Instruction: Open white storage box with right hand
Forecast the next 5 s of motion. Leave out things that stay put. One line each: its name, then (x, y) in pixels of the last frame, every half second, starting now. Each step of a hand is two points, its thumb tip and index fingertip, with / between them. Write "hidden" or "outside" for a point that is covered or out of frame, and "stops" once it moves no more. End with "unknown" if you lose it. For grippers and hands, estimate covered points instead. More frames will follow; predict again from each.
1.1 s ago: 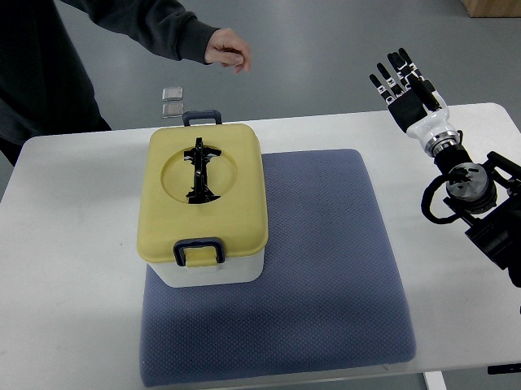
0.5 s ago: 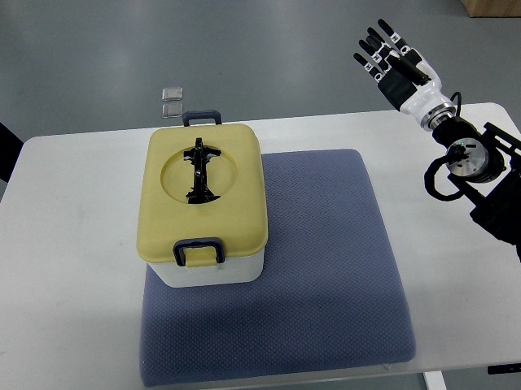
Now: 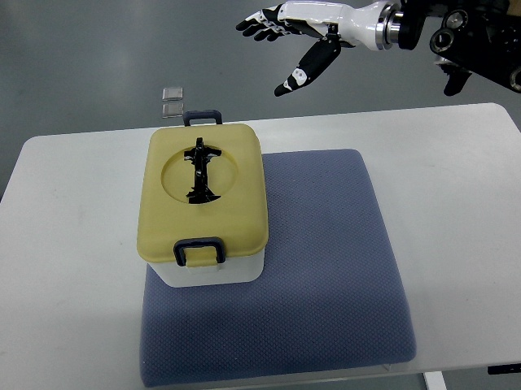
yellow box lid with black handle: (203, 191) (203, 191) (203, 191) (203, 191) (200, 189) (209, 167) (277, 135) (366, 152) (371, 202) (341, 224) (338, 229)
white and black robot hand: (277, 93)/(238, 28) (256, 131)/(189, 88) (237, 150)/(174, 121) (221, 158)/(170, 140) (206, 158)/(170, 153) (214, 130)/(188, 130) (290, 97)/(264, 93) (381, 118)/(356, 119) (378, 172)/(355, 172) (353, 199)/(313, 182) (361, 207)/(295, 172)

